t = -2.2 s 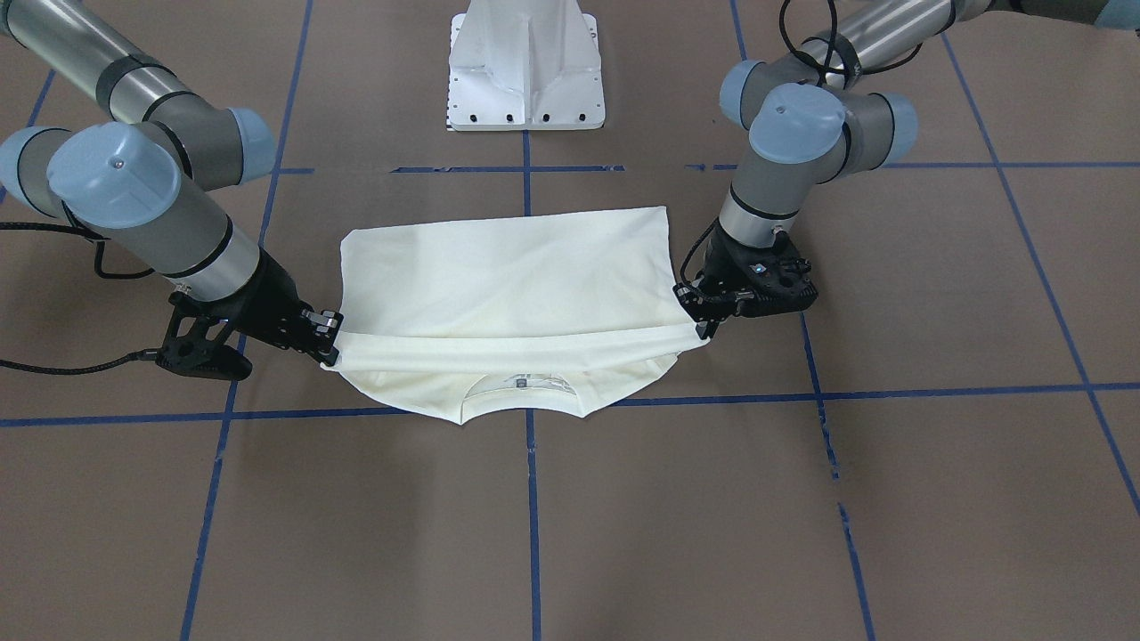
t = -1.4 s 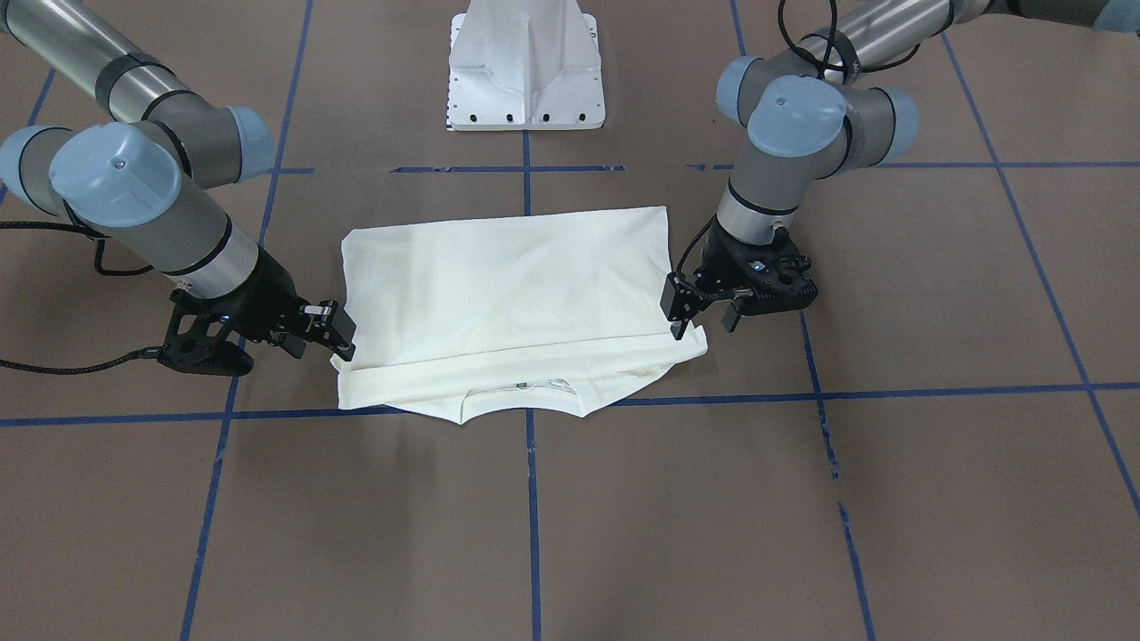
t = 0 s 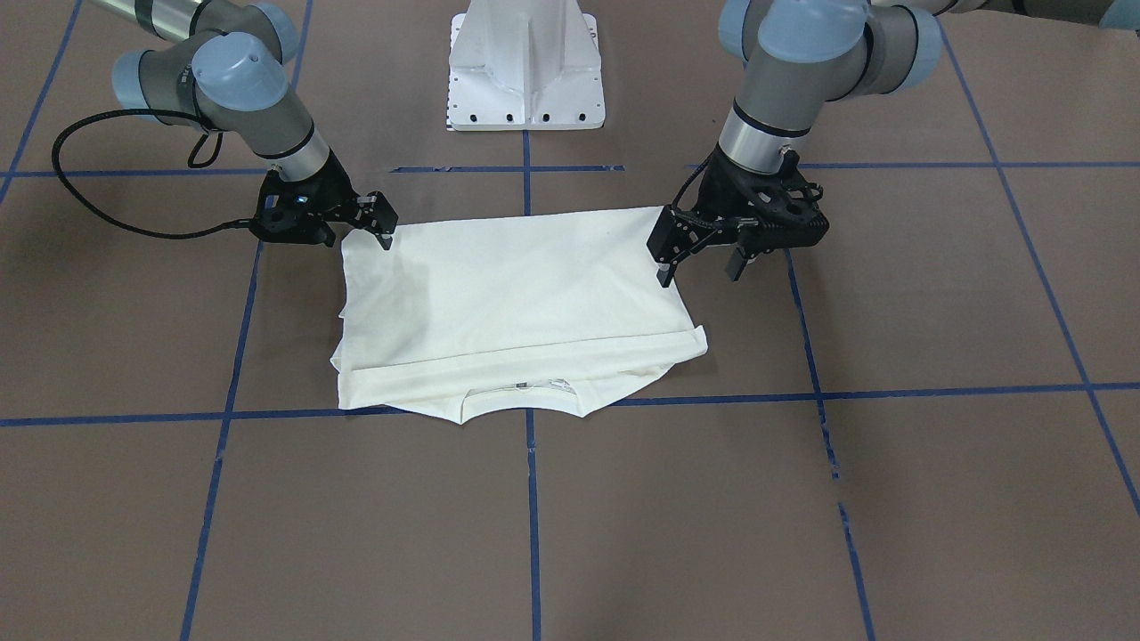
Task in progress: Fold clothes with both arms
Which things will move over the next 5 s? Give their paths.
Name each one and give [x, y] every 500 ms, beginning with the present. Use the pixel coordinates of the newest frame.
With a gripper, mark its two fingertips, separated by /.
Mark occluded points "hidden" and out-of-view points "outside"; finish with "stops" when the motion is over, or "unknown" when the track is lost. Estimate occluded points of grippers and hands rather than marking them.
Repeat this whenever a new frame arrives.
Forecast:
white folded T-shirt: [511, 306] [511, 306] [511, 306] [511, 306] [509, 303] [502, 295] [495, 286] stops
robot's left gripper: [728, 278]/[664, 283] [727, 273]/[664, 277] [724, 268]/[660, 271] [724, 267]/[661, 269] [724, 267]/[660, 269] [723, 267]/[659, 269] [722, 266]/[657, 268] stops
robot's right gripper: [387, 247]/[335, 244] [380, 247]/[342, 246] [362, 249]/[341, 248] [353, 248]/[352, 248] [355, 246]/[355, 246] [355, 224]/[354, 224] [344, 175]/[343, 175] [323, 101]/[323, 101] [341, 89]/[341, 89] [378, 138]/[345, 140] [395, 177]/[342, 177]

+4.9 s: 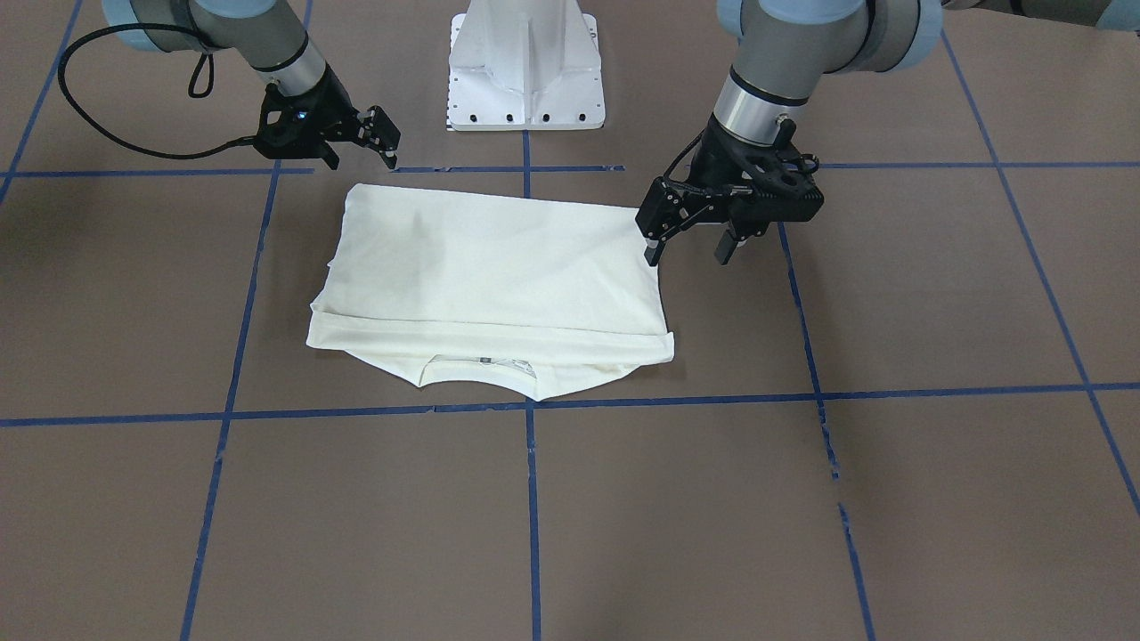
white folded T-shirt: [493, 285] [493, 285] [493, 285] [492, 284] [487, 281] [475, 264] [457, 233] [438, 202] stops
robot's left gripper: [717, 262]/[652, 262] [714, 258]/[649, 258] [714, 257]/[649, 256] [714, 257]/[649, 256] [714, 257]/[649, 256] [715, 257]/[650, 256] [718, 256]/[653, 255] [699, 243]/[636, 244] [636, 180]/[586, 193] [625, 175]/[581, 192] [623, 184]/[587, 199]
robot's right gripper: [393, 168]/[340, 169] [393, 192]/[341, 190] [388, 200]/[338, 198] [382, 202]/[348, 200] [364, 202]/[363, 202] [349, 158]/[348, 158] [360, 82]/[359, 82] [383, 85]/[351, 83] [377, 120]/[327, 122] [363, 140]/[314, 143] [361, 151]/[312, 153]

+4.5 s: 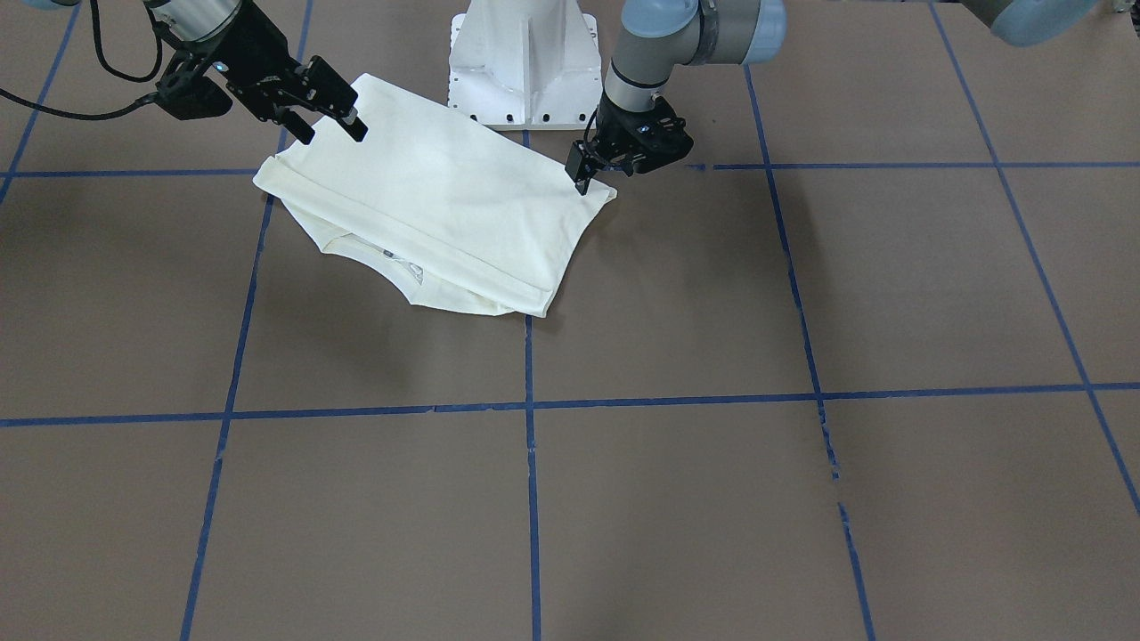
white folded T-shirt: [438, 201] [438, 201] [438, 201] [438, 203] [440, 208] [468, 245] [496, 283] [520, 318] [531, 346] stops
robot's left gripper: [625, 174]/[581, 191] [623, 184]/[586, 199] [615, 192]/[596, 199] [606, 196]/[605, 196] [607, 212]/[606, 212] [613, 265]/[613, 266] [655, 350]/[654, 350] [649, 437]/[648, 438] [632, 491]/[631, 491] [676, 505]/[657, 515] [711, 495]/[677, 510]
robot's right gripper: [363, 139]/[314, 142] [361, 151]/[312, 153] [360, 153]/[311, 155] [359, 157]/[310, 158] [357, 159]/[309, 160] [354, 167]/[306, 166] [352, 174]/[304, 173] [351, 176]/[303, 174] [351, 176]/[302, 174] [349, 180]/[300, 178] [357, 191]/[305, 189]

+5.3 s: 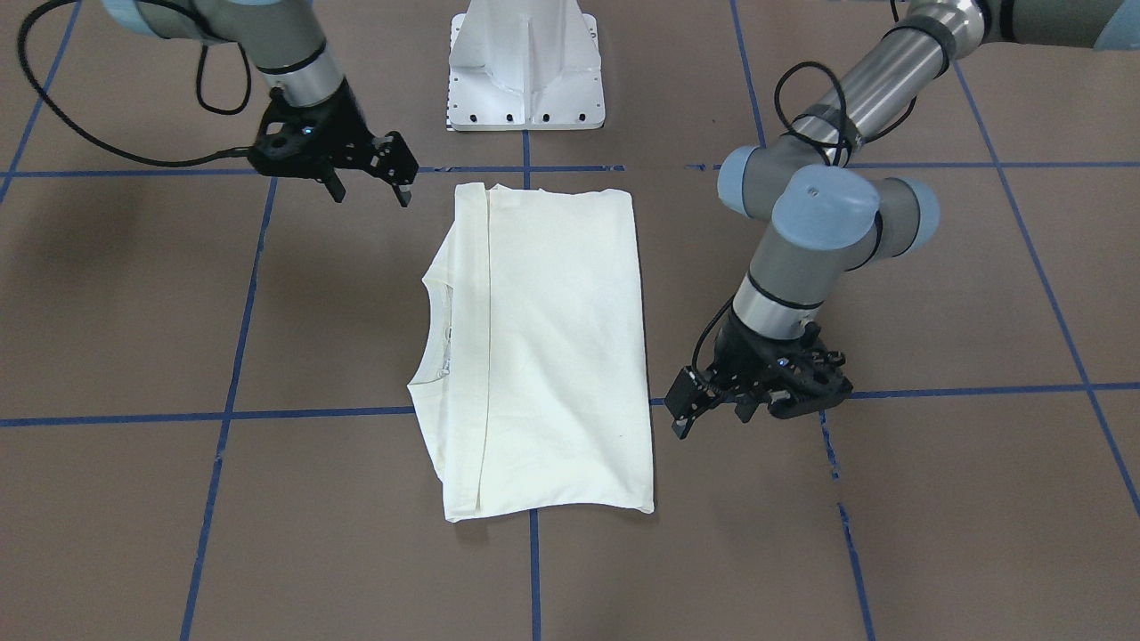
robot's left gripper: [737, 419]/[679, 433] [739, 316]/[679, 318] [737, 290]/[676, 290] [735, 289]/[674, 289] [735, 289]/[674, 289] [733, 290]/[673, 289] [726, 286]/[665, 285] [717, 282]/[656, 281] stops
robot's right gripper: [408, 204]/[348, 200] [487, 219]/[426, 218] [501, 219]/[443, 218] [494, 213]/[437, 210] [491, 216]/[435, 212] [481, 216]/[425, 210] [467, 219]/[410, 211] [441, 232]/[383, 222] [417, 228]/[355, 220] [460, 238]/[398, 239] [479, 258]/[420, 263]

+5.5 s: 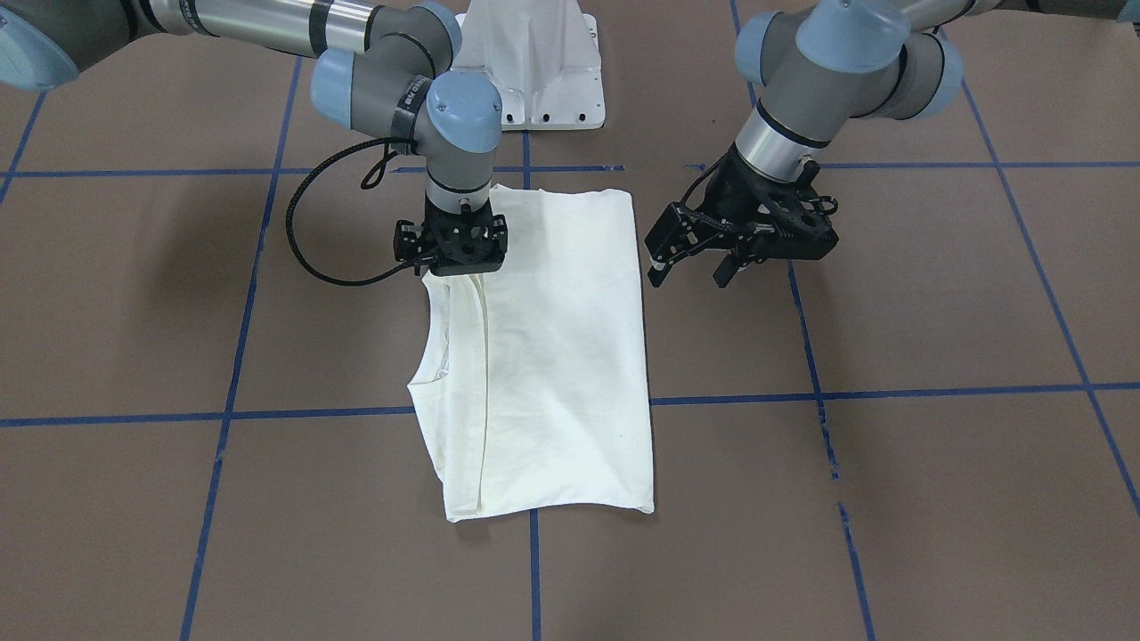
robot's left gripper: [715, 284]/[654, 282] [713, 284]/[653, 282] [712, 284]/[651, 282] [708, 282]/[647, 280] [709, 283]/[648, 281] [709, 284]/[648, 282] [706, 283]/[645, 281] [698, 280]/[636, 276] [667, 256]/[610, 257] [637, 209]/[592, 226] [641, 195]/[601, 215]
robot's right gripper: [478, 266]/[419, 272] [467, 272]/[408, 276] [450, 281]/[390, 283] [428, 291]/[366, 292] [459, 307]/[395, 310] [463, 342]/[400, 346] [438, 359]/[374, 362] [368, 390]/[298, 398] [405, 367]/[332, 380] [434, 279]/[361, 291] [455, 246]/[384, 256]

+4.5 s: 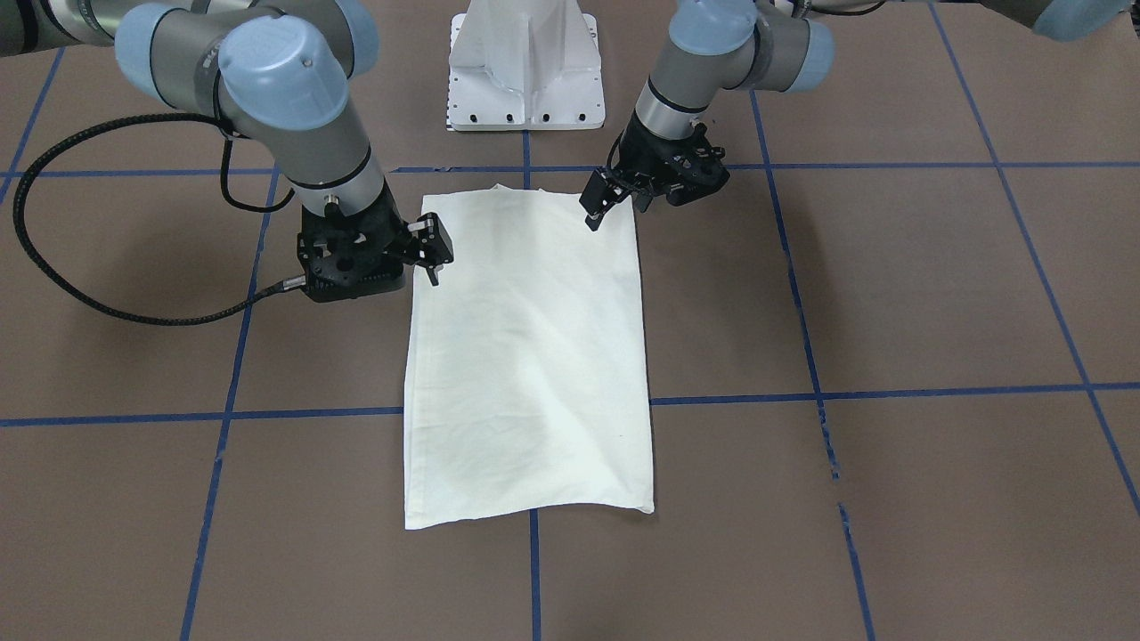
robot's left gripper: [637, 210]/[592, 226] [641, 195]/[601, 216] [639, 192]/[601, 212] [638, 196]/[604, 214] [635, 198]/[608, 212] [633, 200]/[610, 212] [633, 201]/[611, 212] [620, 204]/[619, 205] [614, 187]/[613, 188] [607, 171]/[605, 172] [604, 169]/[602, 170]
robot's right gripper: [433, 281]/[359, 293] [455, 246]/[383, 256] [452, 248]/[381, 257] [450, 248]/[380, 258] [450, 248]/[380, 258] [448, 250]/[378, 259] [447, 251]/[376, 259] [445, 251]/[374, 260] [449, 243]/[380, 247] [481, 216]/[423, 204] [481, 206]/[434, 187]

